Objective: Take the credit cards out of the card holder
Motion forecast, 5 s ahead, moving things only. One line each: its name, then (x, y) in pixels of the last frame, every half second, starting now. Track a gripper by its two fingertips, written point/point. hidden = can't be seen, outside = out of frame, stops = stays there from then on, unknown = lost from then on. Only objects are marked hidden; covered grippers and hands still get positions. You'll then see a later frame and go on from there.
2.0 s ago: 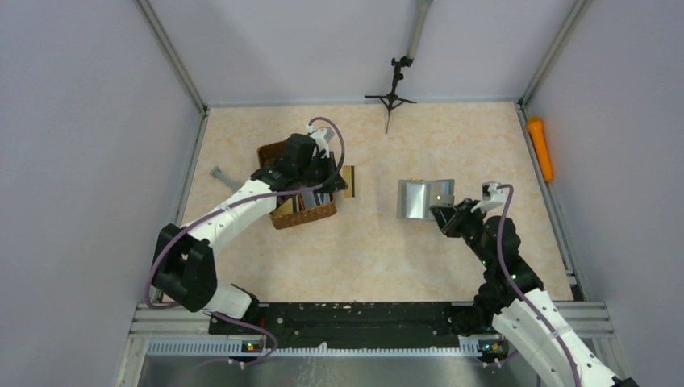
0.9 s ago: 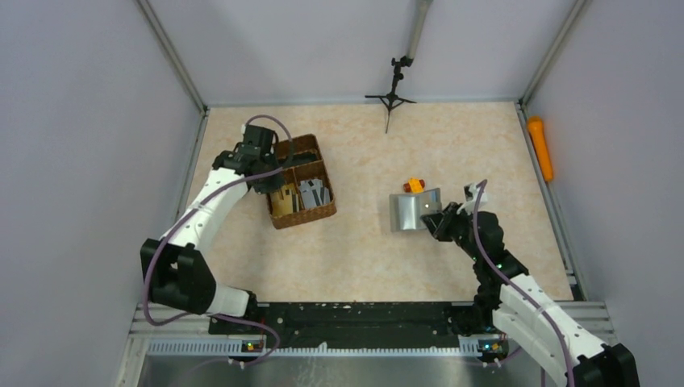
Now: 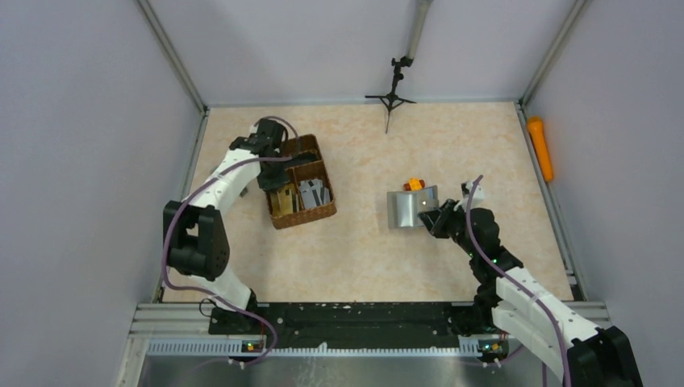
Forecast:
grey card holder: (413, 207) (410, 208) (395, 215) (387, 213) (382, 209) (381, 205) (380, 202) (378, 205) (377, 205) (376, 206) (372, 209)
gold credit card: (425, 204) (423, 204) (407, 210) (398, 208) (393, 204) (393, 200) (391, 198) (389, 202) (389, 201) (387, 204) (382, 207)
robot's left gripper: (276, 191)/(278, 191) (278, 196)/(286, 194) (326, 200)/(346, 193) (357, 203)/(375, 200) (350, 214)/(371, 211) (369, 215)/(369, 215) (368, 215)/(368, 215) (367, 218)/(367, 218) stops
robot's right gripper: (421, 213)/(422, 213) (421, 212)/(422, 213) (406, 220)/(407, 220) (389, 219)/(389, 219) (391, 215)/(392, 215) (390, 210)/(391, 210) (392, 207)/(396, 208) (397, 208)/(398, 208) (397, 207)/(398, 207) (396, 207)/(397, 207) (391, 211)/(391, 211)

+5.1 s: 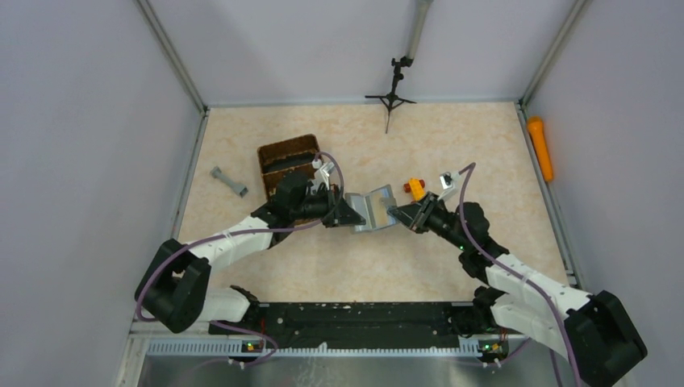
grey card holder: (371, 210) (375, 213) (377, 214) (378, 213) (383, 211) stops
robot's right gripper: (389, 210)/(390, 211) (380, 219)/(384, 220) (378, 222)/(384, 223) (376, 222)/(383, 223) (385, 220)/(386, 220) (391, 219)/(392, 219) (390, 219)/(391, 219) (392, 210)/(404, 209) (396, 204)/(405, 201) (381, 214)/(388, 213) (378, 214)/(382, 215)

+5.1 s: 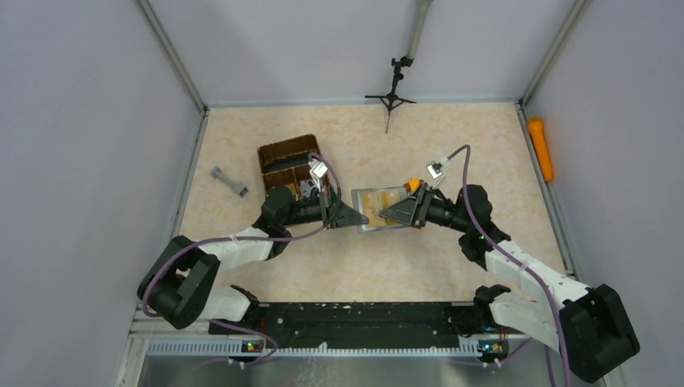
grey card holder: (382, 208) (384, 202) (379, 200) (371, 202) (349, 195) (261, 166) (218, 165) (223, 165) (239, 170) (278, 172) (319, 168)
gold credit card: (374, 208) (373, 203) (386, 200) (379, 200) (375, 180) (337, 183) (298, 187) (283, 189) (282, 199) stops
gold credit card: (392, 206) (395, 199) hidden hidden (358, 192) (264, 161) (221, 162) (226, 163) (243, 166) (285, 167) (329, 164)
robot's left gripper: (368, 219)/(368, 219) (367, 216)/(367, 216) (362, 213)/(362, 213) (356, 213)/(356, 213) (337, 205)/(337, 205) (263, 178)/(263, 178) (226, 187)/(226, 187) (230, 188)/(230, 188) (242, 188)/(242, 188) (275, 190)/(275, 190) (310, 185)/(310, 185)
robot's right gripper: (381, 212)/(383, 213) (384, 208)/(384, 208) (392, 204)/(392, 204) (389, 204)/(389, 204) (385, 184)/(385, 184) (345, 186)/(345, 186) (303, 191)/(303, 191) (288, 192)/(288, 192) (283, 194)/(293, 194) (325, 190)/(343, 191) (344, 179)/(354, 183)

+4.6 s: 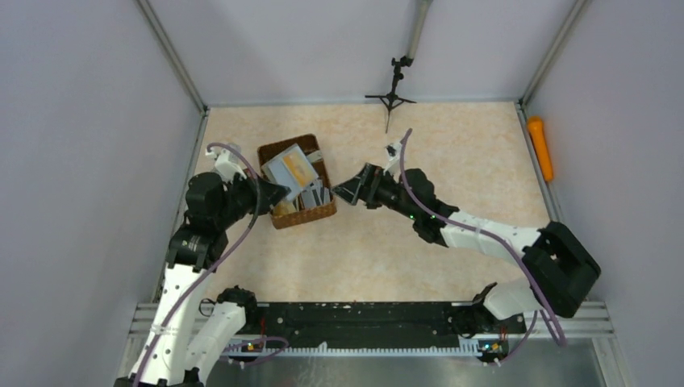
grey card holder: (290, 173) (322, 169) (331, 174) (344, 179) (355, 184) (356, 188) (355, 191) (353, 196) (354, 194) stops
gold credit card: (297, 168) (332, 165) (343, 170) (355, 176) (365, 181) (365, 185) stops
robot's left gripper: (288, 189)/(288, 189) (312, 184)/(312, 184) (319, 190)/(319, 190) (314, 195)/(321, 193) (322, 197)/(332, 196) (351, 193)/(356, 191) stops
robot's right gripper: (334, 189)/(350, 190) (345, 178)/(354, 182) (355, 171)/(355, 172) (362, 174)/(362, 174) (373, 183)/(373, 183) (374, 187)/(374, 187) (374, 192)/(374, 192) (371, 195)/(371, 195) (373, 192)/(373, 192) stops

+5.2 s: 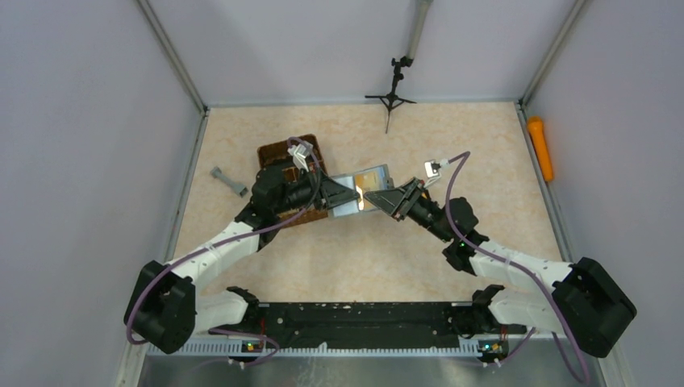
grey card holder: (358, 191) (362, 194) (363, 198) (361, 199) (365, 198) (368, 197) (365, 197) (372, 195) (389, 192) stops
gold credit card: (368, 189) (369, 193) (366, 195) (364, 197) (363, 198) (363, 198) (360, 198) (346, 195) (308, 186) (287, 198) (284, 200)
robot's left gripper: (358, 193)/(358, 193) (358, 194)/(358, 194) (356, 201)/(358, 198) (359, 201)/(359, 201) (358, 203)/(358, 203) (356, 201)/(356, 201) (355, 201)/(357, 200) (348, 196)/(348, 196) (307, 187)/(307, 187) (276, 202)/(276, 202) (275, 192)/(281, 189)
robot's right gripper: (366, 194)/(367, 195) (369, 195)/(371, 197) (370, 199)/(371, 200) (367, 202)/(367, 202) (368, 201)/(371, 202) (376, 198)/(377, 198) (372, 199)/(373, 199) (378, 197)/(379, 197) (398, 195)/(399, 195) stops

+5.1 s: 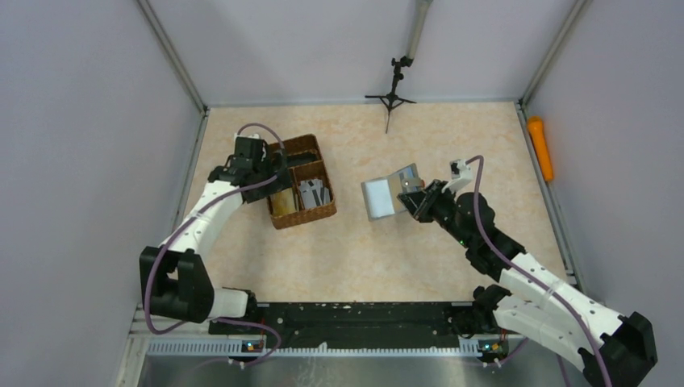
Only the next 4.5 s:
grey card holder: (392, 192) (394, 188) (409, 177) (422, 177) (429, 178) (427, 181) (419, 185) (400, 198) (382, 212) (378, 216)
robot's left gripper: (265, 195)/(291, 185) (272, 190)/(294, 169) (308, 195)/(332, 176) (327, 196)/(348, 173) (328, 201)/(346, 175) (331, 203)/(350, 177) (312, 194)/(334, 175) (329, 207)/(346, 200) (348, 218)/(360, 214) (359, 219)/(367, 217)
robot's right gripper: (401, 195)/(402, 195) (403, 191)/(404, 191) (418, 180)/(419, 181) (431, 182)/(432, 182) (436, 184)/(437, 184) (436, 184)/(437, 185) (428, 188)/(429, 188) (402, 209)/(402, 209) (392, 214)/(393, 214) (384, 222)/(384, 223)

